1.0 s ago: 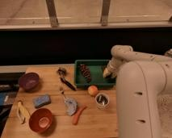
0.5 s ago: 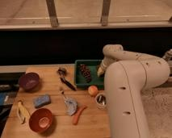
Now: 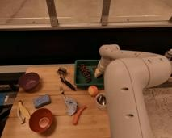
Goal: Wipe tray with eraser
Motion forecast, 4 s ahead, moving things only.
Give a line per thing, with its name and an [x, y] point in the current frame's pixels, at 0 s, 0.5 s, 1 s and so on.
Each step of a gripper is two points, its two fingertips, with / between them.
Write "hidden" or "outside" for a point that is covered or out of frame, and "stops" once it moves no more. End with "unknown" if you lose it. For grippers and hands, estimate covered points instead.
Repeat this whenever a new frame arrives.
dark eraser: [98, 72] [106, 74] [105, 69] [94, 70] [97, 68] [101, 67] [103, 67] [101, 72] [100, 76]
robot's right gripper: [100, 77]/[101, 77] [108, 79]/[109, 79] [106, 75]/[107, 75] [97, 75]/[98, 75] [101, 79]/[102, 79] [109, 75]/[110, 75] [103, 71]/[104, 71] [98, 77]/[99, 77] [103, 81]/[104, 81]

